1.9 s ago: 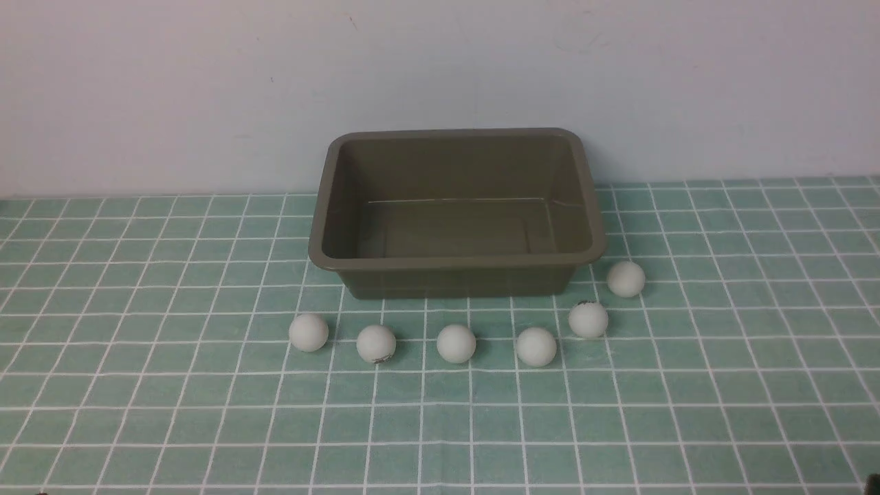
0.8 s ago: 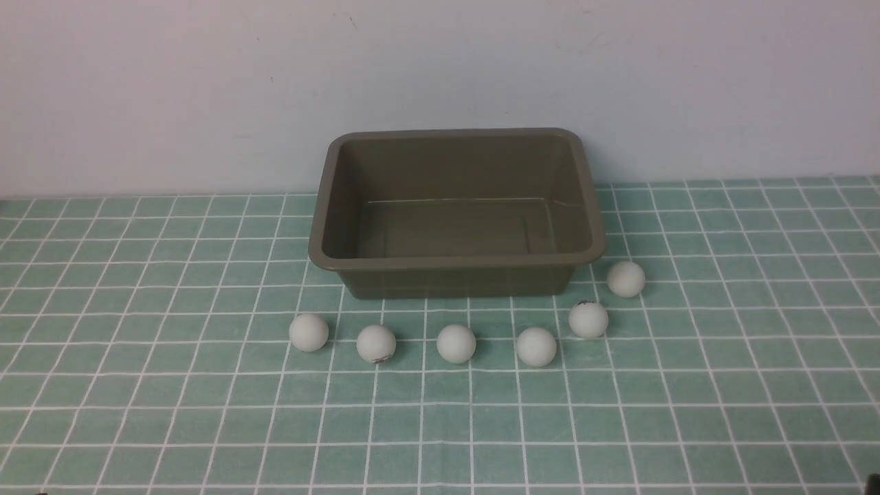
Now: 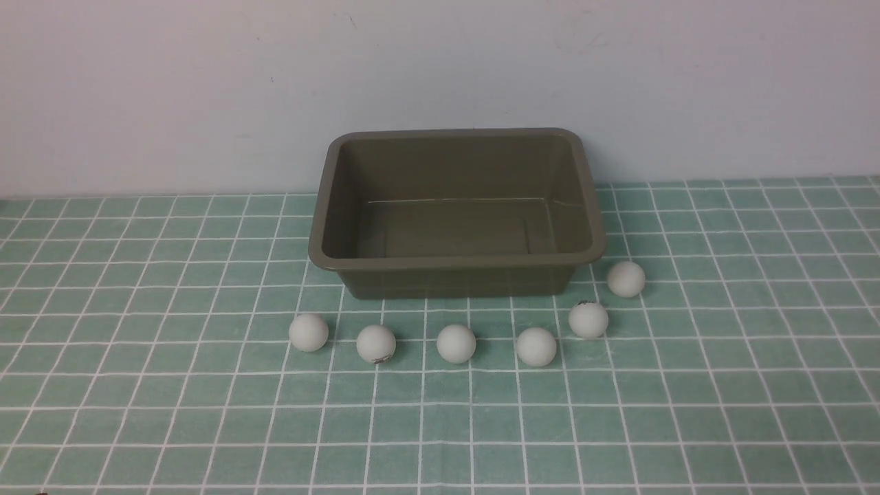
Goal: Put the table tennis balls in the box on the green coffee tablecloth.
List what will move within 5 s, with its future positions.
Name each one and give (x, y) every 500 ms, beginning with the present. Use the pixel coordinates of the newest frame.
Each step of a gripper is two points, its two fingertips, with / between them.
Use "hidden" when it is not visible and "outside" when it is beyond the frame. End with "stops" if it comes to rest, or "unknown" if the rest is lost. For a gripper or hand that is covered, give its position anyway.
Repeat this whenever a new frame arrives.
robot's left gripper: outside outside outside outside outside/(41, 457) outside/(37, 438) (111, 419)/(152, 426) (171, 307)/(219, 331) (216, 308)/(253, 316) (272, 292)/(302, 302) (288, 307)/(318, 320)

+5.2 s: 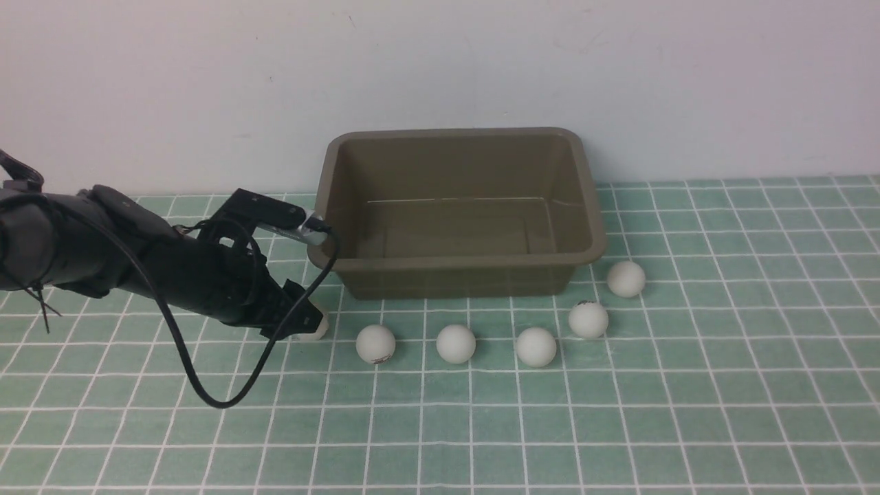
white table tennis ball: (309, 325) (333, 305) hidden (312, 300) hidden hidden (315, 190) (352, 229) (432, 232) (520, 222) (537, 223)
robot's left gripper: (301, 315)/(330, 328) (301, 305)/(330, 320) (302, 286)/(334, 304) (299, 261)/(332, 282) (297, 284)/(329, 304) (293, 281)/(317, 296) (282, 197)/(309, 214) (356, 172)/(378, 188) (311, 165)/(340, 185) (256, 195)/(261, 197) (337, 419)/(340, 421)

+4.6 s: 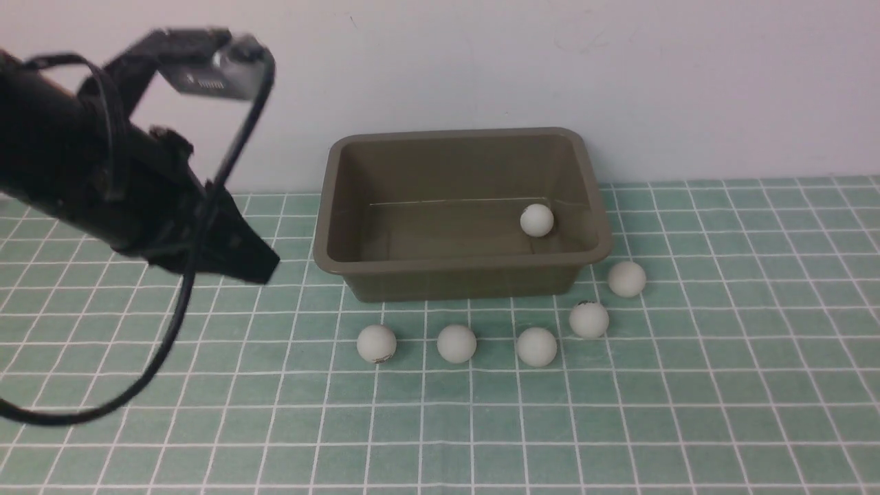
white table tennis ball: (375, 344) (375, 344) (375, 344) hidden hidden hidden (409, 254) (451, 241) (484, 229) (499, 203) (496, 200)
robot's left gripper: (263, 248)/(267, 249) (355, 419)/(358, 421) (359, 372)/(388, 390) (368, 331)/(412, 347) (363, 341)/(405, 356) (381, 348)/(408, 359) (363, 215)/(393, 230) (424, 192)/(469, 216) (376, 201)/(394, 212) (342, 269)/(359, 280) (407, 357)/(426, 372)

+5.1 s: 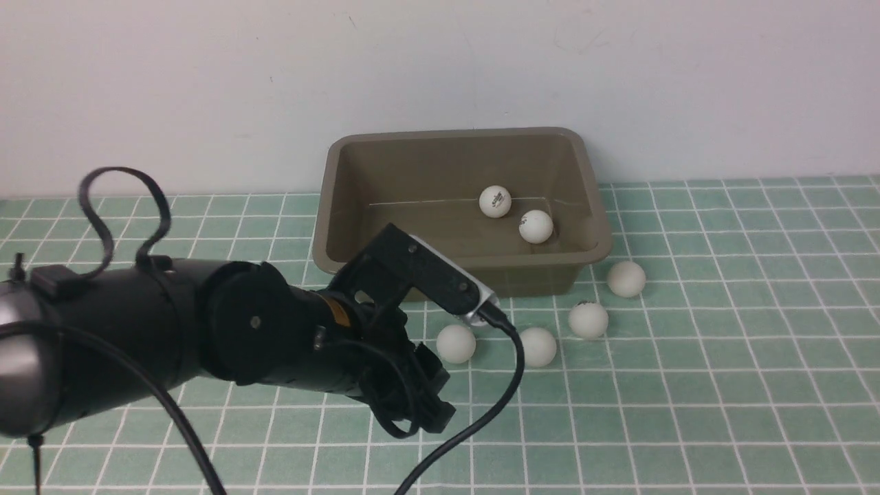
white table tennis ball: (457, 344) hidden hidden hidden hidden (370, 256) (376, 248) (380, 241) (380, 243) stops
robot's left gripper: (416, 359)/(439, 378) (432, 330)/(479, 354) (441, 333)/(485, 355) (459, 308)/(489, 325) (380, 166)/(413, 182) (365, 165)/(410, 193) (338, 124)/(377, 151) (206, 133)/(242, 152) (221, 128)/(258, 146) (227, 125)/(264, 142) (229, 129)/(266, 145)
robot's right gripper: outside outside outside outside outside outside outside (834, 369)/outside (702, 204)/(745, 182) (650, 230)/(687, 214) (629, 261)/(664, 242)

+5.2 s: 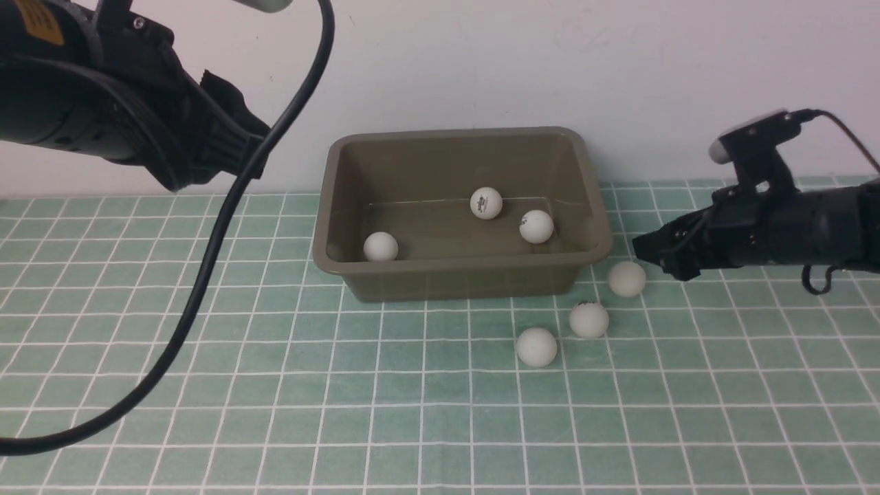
robot's left gripper: (229, 130)/(266, 147) (238, 141)/(274, 157) (247, 154)/(282, 171) (241, 153)/(276, 170) (241, 150)/(276, 168) stops
robot's right gripper: (629, 262)/(664, 244) (636, 238)/(672, 220) (683, 123)/(730, 104) (764, 102)/(824, 81) (865, 74)/outside (728, 95)/(790, 69) (704, 121)/(755, 100) (668, 176)/(712, 159) (652, 207)/(693, 192) (619, 202)/(653, 189) (616, 233)/(648, 221)

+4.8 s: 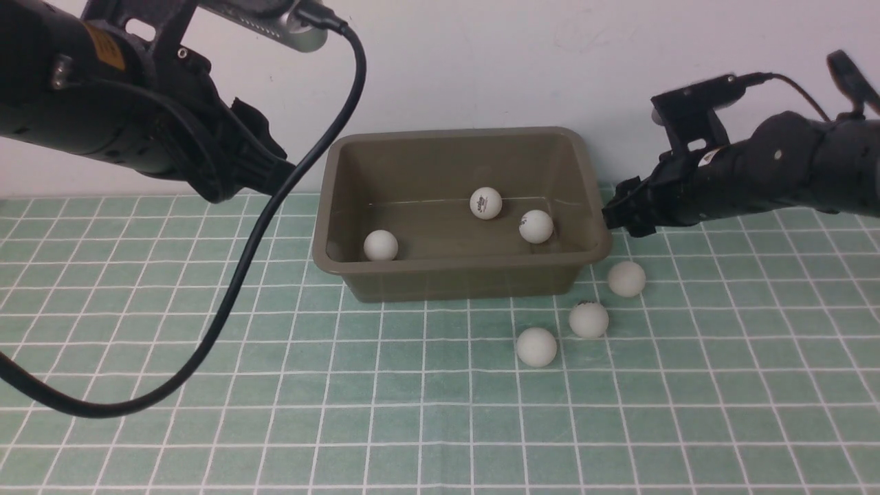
white table tennis ball: (536, 227) (535, 228) (535, 228) (535, 228) (535, 228) (535, 228) (535, 228) (535, 226) (536, 215) (537, 204) (538, 195)
white table tennis ball: (626, 279) (626, 279) (626, 279) (626, 279) (623, 256) (618, 199) (603, 160) (564, 191) hidden hidden hidden
robot's right gripper: (614, 219)/(647, 208) (656, 242)/(689, 229) (628, 260)/(653, 240) (617, 274)/(641, 255) (616, 277)/(637, 261) (609, 158)/(635, 143) (554, 195)/(576, 182) (561, 161)/(593, 148) (684, 60)/(726, 31) (746, 29)/outside (711, 251)/(754, 227)

